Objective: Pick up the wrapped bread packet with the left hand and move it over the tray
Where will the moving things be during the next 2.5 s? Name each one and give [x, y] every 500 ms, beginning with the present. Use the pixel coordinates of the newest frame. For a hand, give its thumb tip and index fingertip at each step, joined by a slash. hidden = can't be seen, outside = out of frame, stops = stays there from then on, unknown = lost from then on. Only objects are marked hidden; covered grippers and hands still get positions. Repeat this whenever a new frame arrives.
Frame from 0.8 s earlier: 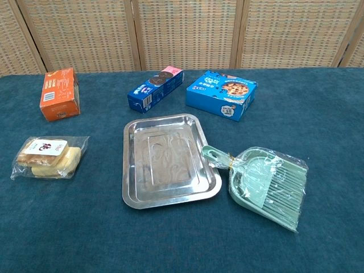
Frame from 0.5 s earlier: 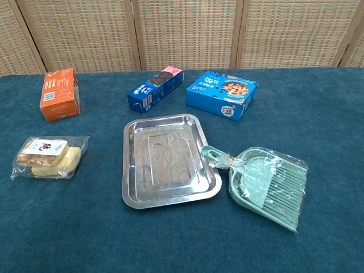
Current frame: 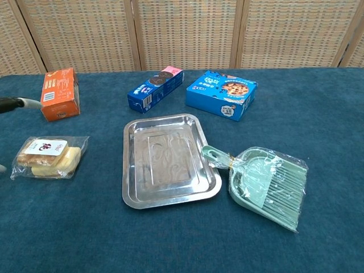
wrapped bread packet: [50, 158] [49, 158] [89, 138] [130, 128] [156, 146] [160, 151]
left robot hand: [5, 169]/[41, 105] [54, 171]/[70, 135] [94, 150]/[106, 112] [135, 139]/[144, 101] [146, 131]/[158, 78] outside

